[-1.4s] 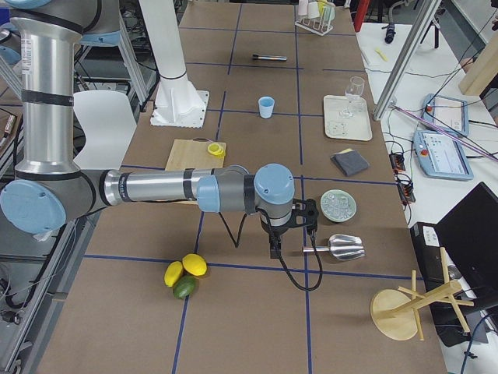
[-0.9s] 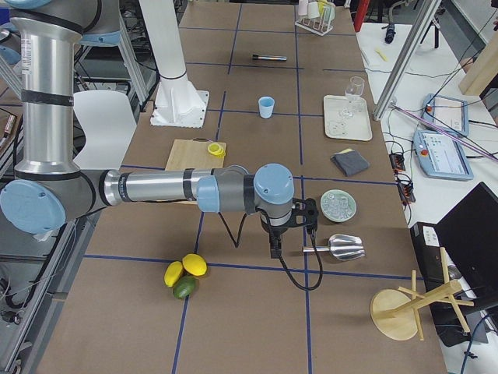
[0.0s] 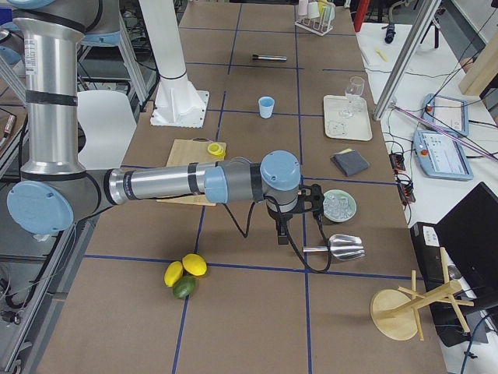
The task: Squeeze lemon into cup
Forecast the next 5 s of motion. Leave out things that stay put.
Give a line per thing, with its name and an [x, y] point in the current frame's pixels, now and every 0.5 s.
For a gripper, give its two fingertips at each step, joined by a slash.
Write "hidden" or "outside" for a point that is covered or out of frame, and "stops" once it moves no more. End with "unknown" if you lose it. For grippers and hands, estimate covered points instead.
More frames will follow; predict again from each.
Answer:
robot's left gripper: outside/[287, 1] [288, 3]/[287, 9] [288, 11]/[288, 16] stops
robot's right gripper: [282, 210]/[283, 238] [277, 174]/[277, 199] [266, 150]/[265, 171] [250, 142]/[248, 161] [229, 136]/[227, 153] [220, 136]/[220, 151] [221, 135]/[220, 149] [220, 139]/[219, 153] [216, 141]/[215, 154] stops

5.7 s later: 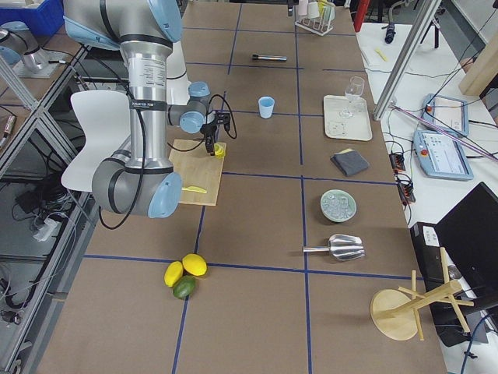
yellow lemon slice: [217, 148] [217, 147] [217, 145] [216, 139] [224, 126] [242, 108] [261, 95] [270, 92] [272, 95] [272, 97] hidden
robot's right gripper: [214, 145]/[213, 155] [214, 146]/[213, 154] [214, 145]/[214, 151] [212, 141]/[212, 146] [221, 127]/[220, 133] [240, 107]/[238, 114] [260, 95]/[259, 101] [268, 92]/[267, 98] [270, 96]/[269, 101] [269, 95]/[267, 104] [269, 91]/[267, 103]

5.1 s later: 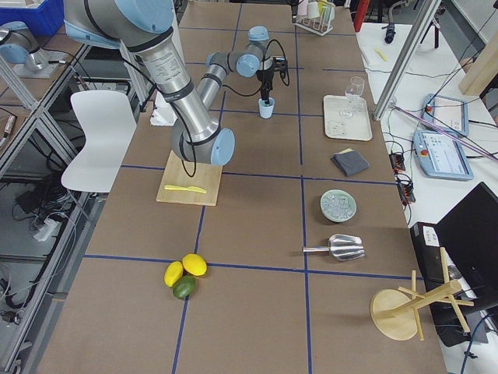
steel muddler with black tip: [269, 58] [269, 58] [269, 58] [269, 58] [269, 58] [269, 58] [269, 57] [269, 56] [270, 55] [278, 50] [287, 45]
robot's left gripper: [294, 18]/[294, 23] [286, 20]/[287, 26] [283, 24]/[282, 33] [278, 42]/[277, 51] [275, 52]/[273, 61] [274, 54]/[272, 62] [274, 55]/[272, 62] [272, 58]/[271, 61] [272, 55]/[271, 58] [282, 45]/[281, 47] [292, 41]/[290, 43]
robot's right gripper: [270, 91]/[267, 104] [278, 101]/[277, 114] [282, 121]/[284, 137] [281, 143]/[285, 163] [283, 147]/[286, 169] [284, 146]/[287, 168] [285, 144]/[289, 166] [286, 144]/[289, 166] [285, 142]/[288, 164] [286, 143]/[288, 165] [285, 149]/[287, 172]

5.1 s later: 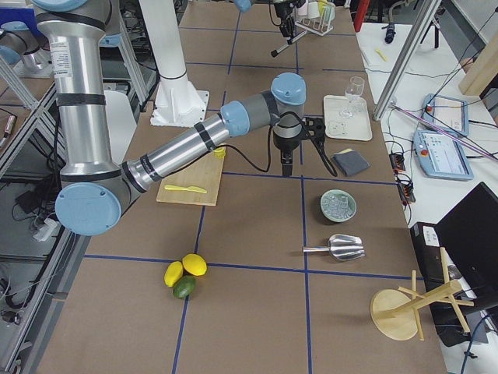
steel muddler with black tip: [289, 44] [280, 49] [272, 55] [266, 61] [266, 67] [269, 71] [272, 74] [272, 79] [273, 84] [273, 89] [273, 93]
robot's left gripper: [293, 42]/[291, 44] [292, 39]/[289, 40] [276, 54]/[273, 55] [270, 59]/[268, 60] [270, 66]/[267, 68] [272, 68]/[269, 71] [275, 71]/[273, 74] [277, 76]/[275, 79] [278, 81]/[275, 84] [277, 85]/[275, 88] [277, 88]/[275, 91]
robot's right gripper: [285, 152]/[286, 174] [283, 161]/[283, 184] [282, 163]/[281, 186] [281, 164]/[280, 187] [279, 166]/[278, 189] [278, 168]/[276, 191] stops

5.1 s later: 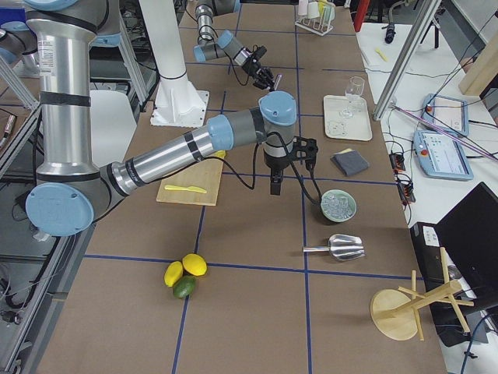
steel muddler with black tip: [273, 94] [273, 95] [280, 78] [287, 59] [291, 45] [285, 36] [278, 34] [272, 36] [273, 40] [274, 44] [275, 48]
robot's left gripper: [277, 89]/[275, 92] [276, 92]/[273, 95] [282, 77]/[279, 80] [293, 58]/[289, 60] [296, 44]/[294, 46] [289, 36]/[289, 39] [282, 29]/[281, 32] [275, 35]/[274, 38] [276, 40]/[276, 43] [278, 44]/[278, 46] [278, 43]/[278, 47]
robot's right gripper: [278, 169]/[276, 193] [279, 169]/[277, 193] [280, 169]/[277, 193] [280, 169]/[278, 193] [279, 173]/[277, 197] [271, 189]/[270, 214] [260, 220]/[259, 247] [258, 226]/[257, 254] [259, 229]/[258, 256] [262, 235]/[263, 263] [264, 234]/[265, 262]

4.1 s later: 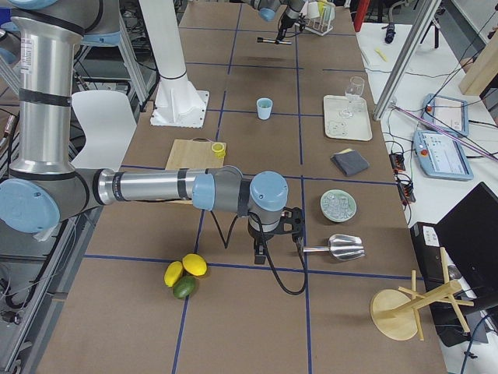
robot's left gripper: [277, 41]/[276, 44] [278, 44]/[278, 46] [278, 42]/[278, 48] [282, 37]/[281, 45] [296, 13]/[295, 20] outside outside stops
robot's right gripper: [259, 230]/[259, 258] [263, 235]/[264, 263] [264, 234]/[266, 262] [265, 233]/[266, 260] [265, 232]/[266, 260] [269, 231]/[270, 259] [273, 228]/[274, 256] stops

